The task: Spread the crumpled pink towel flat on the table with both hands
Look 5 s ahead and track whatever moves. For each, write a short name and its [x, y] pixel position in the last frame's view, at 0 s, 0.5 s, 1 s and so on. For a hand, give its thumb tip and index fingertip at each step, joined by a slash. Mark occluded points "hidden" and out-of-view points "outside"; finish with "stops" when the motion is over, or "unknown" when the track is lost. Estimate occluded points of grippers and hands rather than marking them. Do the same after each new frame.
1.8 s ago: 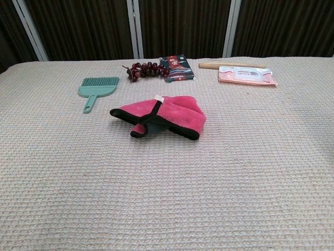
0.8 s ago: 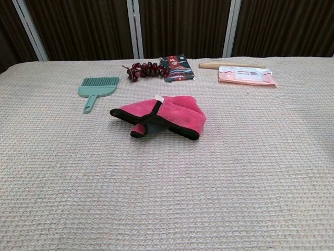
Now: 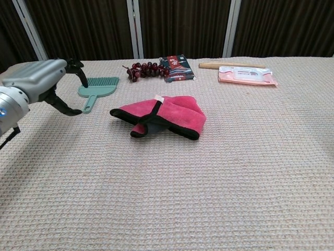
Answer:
pink towel with black trim: [163, 116] [163, 116] [163, 116] [164, 116] [167, 115] [170, 100] [199, 78] [225, 75] [245, 71] [239, 67] [227, 61]
left robot hand: [82, 111]/[87, 87] [106, 117]/[111, 97] [119, 119]/[124, 104] [119, 117]/[122, 104] [128, 98]/[130, 88] [162, 46]/[166, 36] [222, 9]/[226, 1] outside outside outside outside
right robot hand: outside outside outside outside outside outside outside outside [263, 108]/[269, 63] [243, 107]/[254, 65] [254, 102]/[266, 64]

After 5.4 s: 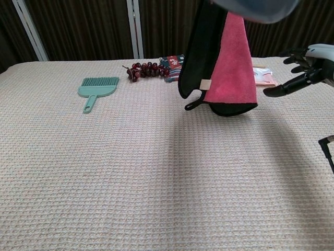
pink towel with black trim: [219, 59] [217, 44] [186, 51] [185, 66] [210, 76] [215, 75] [220, 74] [222, 74] [225, 73] [228, 74] [231, 71]
right robot hand: [264, 92]/[278, 55] [273, 91]/[288, 55] [281, 92]/[295, 57] [287, 95]/[300, 59] [280, 103]/[292, 66] [260, 112]/[270, 79] [247, 117]/[255, 94] [248, 119]/[255, 104] [251, 118]/[257, 106] [263, 101]/[269, 89] [277, 76]/[281, 63]

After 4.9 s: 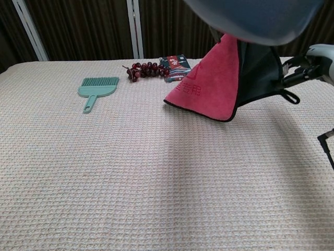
pink towel with black trim: [230, 74] [237, 56] [221, 46] [208, 45] [210, 49] [213, 67] [215, 89] [214, 102] [214, 112] [211, 122] [203, 134]
left robot hand: outside outside outside outside outside [161, 42]/[160, 35] [156, 65]/[153, 59] [150, 86]/[146, 79] [146, 103]/[143, 96] [139, 119]/[137, 113] [132, 141]/[134, 125]
right robot hand: [274, 85]/[279, 72] [288, 41]/[290, 29] [278, 15]/[282, 8] [265, 2]/[269, 0] outside [289, 45]/[293, 36] [294, 71]/[298, 64] [299, 92]/[302, 86] [305, 108]/[308, 101] [307, 124]/[311, 117] [306, 140]/[306, 121]

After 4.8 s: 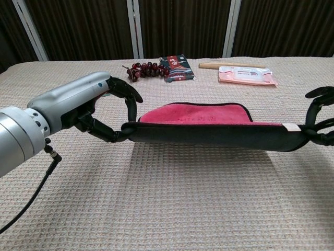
pink towel with black trim: [209, 129] [194, 143] [188, 149] [188, 149] [188, 149] [188, 149] [188, 149] [185, 148] [181, 148] stops
left robot hand: [135, 129]/[132, 123] [127, 159]/[137, 128] [115, 175]/[134, 126] [98, 178]/[123, 121] [88, 144]/[114, 119] [106, 113]/[128, 104] [130, 115]/[148, 110] [129, 122]/[144, 118] [115, 109]/[129, 105] [106, 103]/[122, 89] [79, 96]/[94, 49]
right robot hand: [305, 132]/[309, 126] [308, 152]/[302, 114] [316, 162]/[307, 110] [325, 166]/[315, 111] [327, 160]/[318, 105] [328, 150]/[321, 96] [329, 141]/[325, 87] [328, 140]/[324, 85] [327, 142]/[322, 87] [326, 143]/[319, 87] [305, 143]/[285, 88]

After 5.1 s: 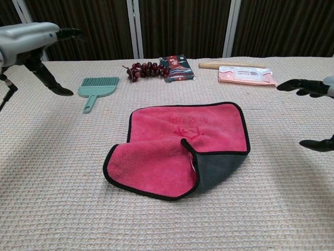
pink towel with black trim: [181, 148] [181, 148] [181, 148] [181, 148] [180, 149] [180, 151] [181, 151] [182, 149] [182, 150] [183, 151] [186, 154]
right robot hand: [300, 143]/[277, 88] [263, 150]/[245, 121] [233, 160]/[219, 143] [225, 165]/[212, 152] [218, 168]/[208, 157] [214, 172]/[205, 162] [220, 164]/[214, 158] [234, 161]/[229, 155] [243, 165]/[237, 159] [249, 169]/[241, 164] [263, 171]/[240, 160]

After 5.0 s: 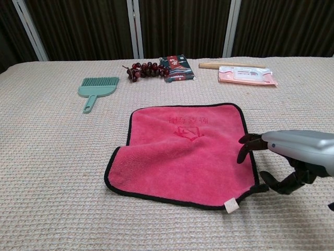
pink towel with black trim: [186, 154] [186, 154] [186, 154] [186, 154] [186, 154] [186, 154] [185, 154] [178, 153] stops
left robot hand: outside outside [0, 99]/[23, 78] [36, 102]/[61, 85] [91, 112]/[115, 101] [117, 123]/[138, 113] [121, 131]/[141, 121] [105, 121]/[124, 113] [100, 113]/[119, 102] [106, 134]/[134, 118] [86, 170]/[122, 152]
right robot hand: [261, 173]/[239, 163] [283, 148]/[254, 119] [317, 138]/[293, 103] [333, 133]/[314, 95] [333, 132]/[314, 94] [333, 132]/[315, 94] [333, 134]/[313, 96] [333, 136]/[309, 98] [333, 137]/[307, 99] [333, 135]/[307, 97] [333, 134]/[306, 96]

